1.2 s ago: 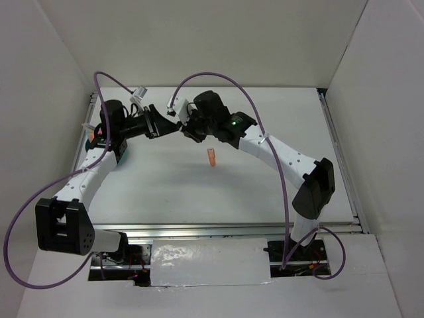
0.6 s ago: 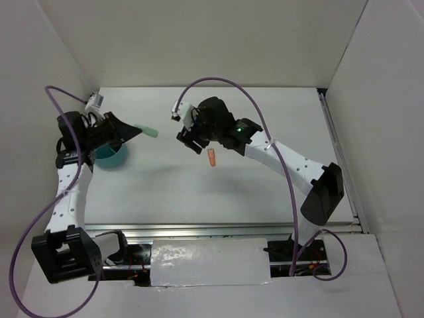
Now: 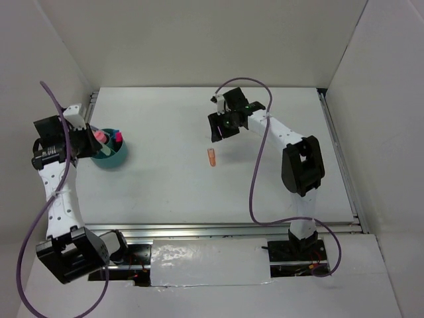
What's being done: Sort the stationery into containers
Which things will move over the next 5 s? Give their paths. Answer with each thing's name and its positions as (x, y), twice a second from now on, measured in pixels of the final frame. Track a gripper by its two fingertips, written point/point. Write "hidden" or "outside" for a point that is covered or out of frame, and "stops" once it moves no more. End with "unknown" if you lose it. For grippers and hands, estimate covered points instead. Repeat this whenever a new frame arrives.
orange highlighter: (211, 157) (211, 157) (211, 157) (210, 155) (206, 149) (201, 144) (197, 151) (197, 153) (196, 153) (162, 139) (123, 134)
robot's left gripper: (98, 145)/(100, 145) (95, 142)/(97, 141) (95, 138)/(107, 137) (95, 128)/(110, 127) (121, 123)/(134, 130) (174, 145)/(178, 160) (191, 155)/(191, 169) (201, 151)/(200, 161) (203, 155)/(203, 157) (176, 134)/(178, 137) (99, 129)/(102, 130)
robot's right gripper: (212, 141)/(222, 137) (211, 144)/(220, 141) (209, 150)/(219, 148) (206, 160)/(214, 158) (209, 155)/(209, 155) (202, 142)/(202, 142) (199, 150)/(199, 150) (199, 152)/(199, 152) (198, 150)/(199, 152) (227, 127)/(234, 130) (233, 131)/(241, 132)

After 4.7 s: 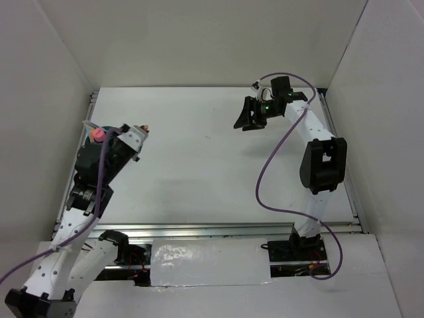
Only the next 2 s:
orange highlighter: (141, 129) (111, 137) (101, 141) (104, 142) (108, 150)
robot's left gripper: (145, 127)/(148, 129) (96, 130)/(98, 132) (106, 135)/(107, 137) (109, 137)/(110, 139) (106, 133)/(112, 144)
robot's right gripper: (234, 127)/(242, 129) (233, 132)/(241, 133) (232, 135)/(241, 136) stops

